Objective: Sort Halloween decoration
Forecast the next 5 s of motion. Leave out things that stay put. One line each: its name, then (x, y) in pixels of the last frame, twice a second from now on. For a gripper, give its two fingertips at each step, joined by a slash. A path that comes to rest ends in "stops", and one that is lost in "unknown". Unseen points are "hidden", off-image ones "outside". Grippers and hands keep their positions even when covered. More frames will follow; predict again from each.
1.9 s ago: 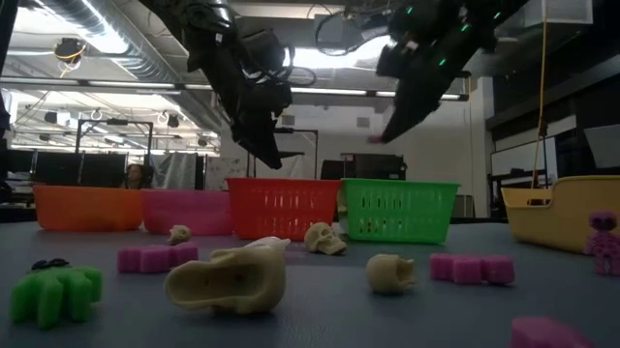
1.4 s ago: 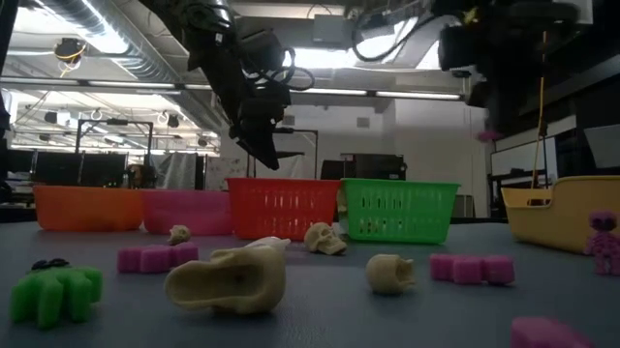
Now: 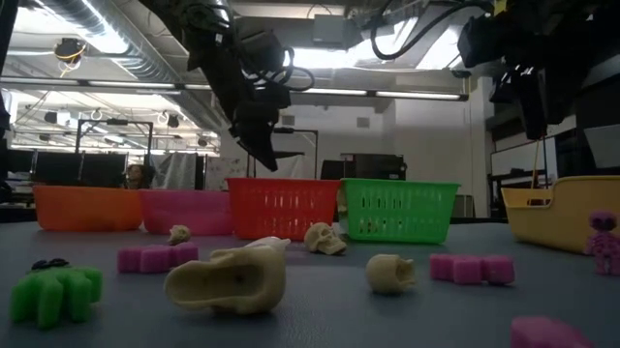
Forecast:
small pink toy: hidden hidden hidden hidden hidden hidden hidden hidden hidden (317, 96) (338, 34)
robot's left gripper: (272, 167)/(275, 168) (256, 170)/(261, 173) (255, 176)/(263, 175) (252, 200)/(260, 199) (249, 213)/(257, 214) (249, 213)/(254, 214) (250, 213)/(253, 214) (251, 213)/(252, 213) (268, 183)/(269, 182) (325, 93)/(325, 91) (349, 11)/(348, 7)
robot's right gripper: (558, 106)/(538, 123) (558, 106)/(538, 123) (555, 107)/(535, 124) (554, 107)/(534, 124) (553, 107)/(534, 123) (541, 103)/(523, 121) (541, 103)/(523, 121) (537, 102)/(519, 120) (427, 95)/(425, 100) (368, 43)/(371, 45) (352, 10)/(358, 9)

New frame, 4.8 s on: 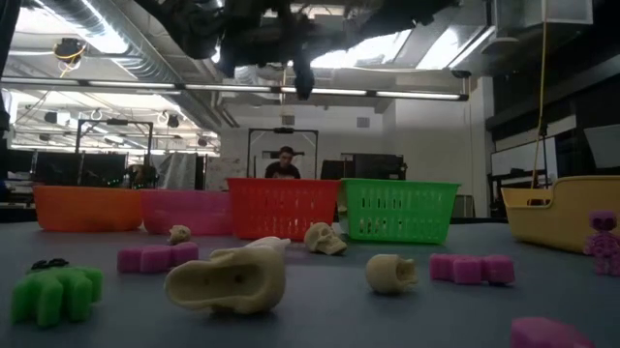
small pink toy: (338, 41) (337, 24) (337, 14) (336, 14) (337, 16) (347, 25) (404, 100) (535, 132) (562, 152) hidden hidden
robot's left gripper: (344, 37)/(343, 33) (351, 8)/(350, 4) (352, 9)/(351, 6) (352, 10)/(351, 7) (352, 11)/(351, 7) (353, 28)/(350, 8) (349, 54)/(347, 34) (348, 60)/(345, 41) (348, 60)/(346, 42) (339, 105)/(342, 94) (304, 165)/(312, 164)
robot's right gripper: (357, 22)/(362, 22) (349, 1)/outside (349, 2)/outside (349, 3)/(352, 1) (350, 3)/(352, 2) (353, 13)/(354, 13) (405, 85)/(404, 85) (548, 107)/(544, 112) (575, 101)/(565, 114) (567, 102)/(551, 122) (554, 99)/(539, 119)

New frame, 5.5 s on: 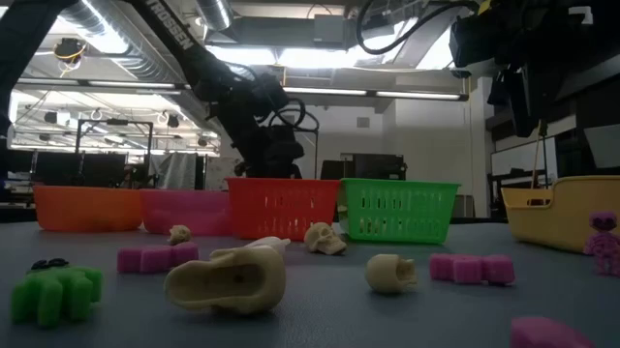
robot's left gripper: (283, 196)/(293, 195) (279, 221)/(289, 221) (279, 222)/(288, 222) (281, 223)/(286, 223) (282, 223)/(285, 223) (285, 196)/(288, 195) (254, 159)/(256, 157) (214, 156)/(213, 152) stops
robot's right gripper: (541, 100)/(527, 120) (539, 99)/(526, 119) (536, 102)/(523, 120) (535, 102)/(523, 120) (535, 102)/(523, 120) (526, 98)/(514, 118) (506, 107)/(497, 121) (498, 105)/(490, 120) (498, 105)/(490, 120) (498, 84)/(491, 108) (537, 34)/(522, 72)

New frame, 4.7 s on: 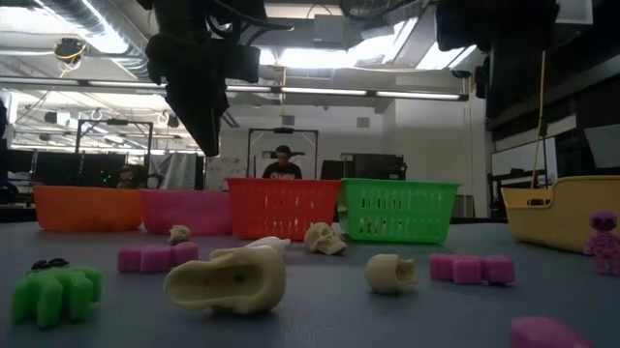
pink skeleton figure: (604, 243) (604, 243) (604, 243) (604, 243) (604, 243) (604, 243) (604, 243) (604, 243) (572, 176) (566, 149) (569, 137)
robot's right gripper: (502, 70)/(496, 98) (559, 7)/(534, 52) outside/(618, 88) outside/(589, 177) outside/(578, 212) outside/(573, 210) (614, 210)/(587, 211) (610, 210)/(593, 210) (587, 154)/(574, 156) (554, 89)/(543, 90) (572, 100)/(562, 98)

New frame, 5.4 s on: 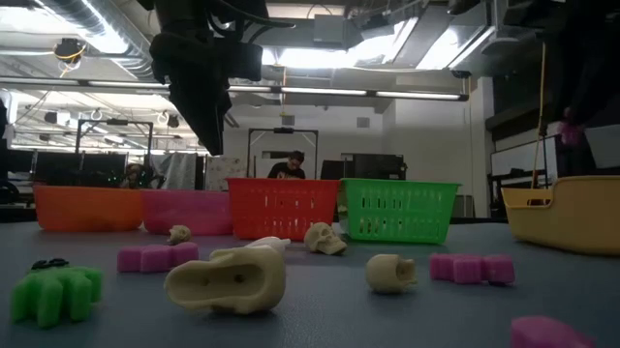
robot's right gripper: (577, 105)/(567, 103) (591, 108)/(563, 102) (611, 110)/(560, 104) outside/(617, 63) outside outside outside outside outside outside outside

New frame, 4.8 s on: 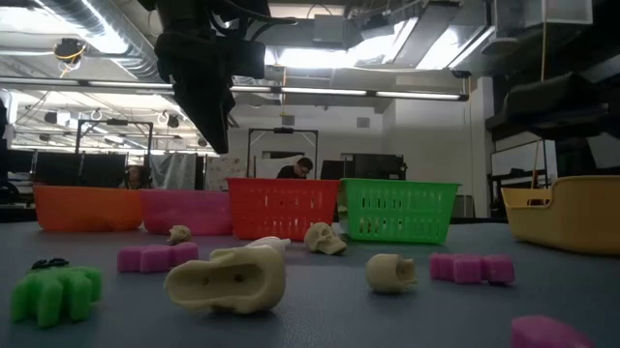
white ghost toy: hidden (595, 246) (473, 208) (343, 169) (308, 162) hidden hidden hidden hidden hidden hidden
robot's left gripper: (226, 154)/(222, 151) (226, 154)/(222, 151) (226, 154)/(222, 151) (226, 154)/(222, 151) (226, 154)/(222, 151) (226, 154)/(222, 151) (227, 155)/(225, 153) (228, 164)/(230, 163) (228, 166)/(227, 165) (222, 175)/(220, 175) (220, 200)/(217, 202)
robot's right gripper: outside outside (447, 180)/(430, 165) (345, 160)/(339, 147) (315, 157)/(311, 144) (314, 172)/(307, 155) (306, 163)/(299, 144) (313, 108)/(303, 93) (413, 81)/(401, 72) (457, 79)/(448, 71) (463, 103)/(454, 94)

